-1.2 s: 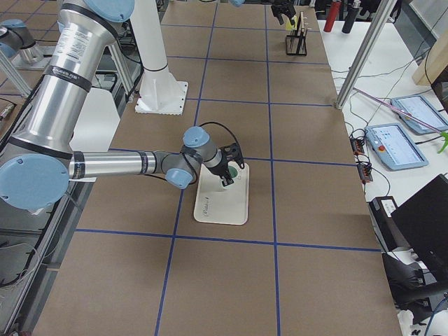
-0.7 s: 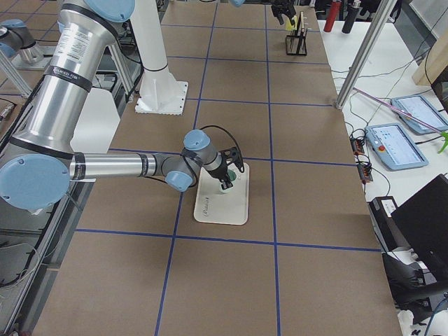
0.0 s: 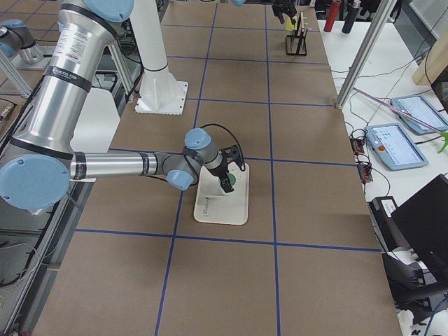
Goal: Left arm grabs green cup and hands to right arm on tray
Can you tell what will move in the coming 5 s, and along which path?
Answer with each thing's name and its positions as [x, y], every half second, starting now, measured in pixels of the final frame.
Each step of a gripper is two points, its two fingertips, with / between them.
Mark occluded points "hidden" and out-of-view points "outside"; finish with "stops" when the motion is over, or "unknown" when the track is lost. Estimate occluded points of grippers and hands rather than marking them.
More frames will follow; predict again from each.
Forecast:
robot's left gripper: [284, 25]/[295, 25] [285, 21]/[296, 21] [288, 10]/[297, 13] outside/[291, 7] outside outside outside/[250, 1] outside stops
robot's right gripper: [228, 174]/[232, 190] [228, 170]/[232, 189] [238, 179]/[244, 198] [251, 181]/[258, 201] [254, 181]/[261, 201] [255, 189]/[262, 209] [248, 195]/[253, 217] [244, 196]/[248, 219] [244, 202]/[245, 226] [242, 199]/[242, 224] [242, 200]/[241, 225]

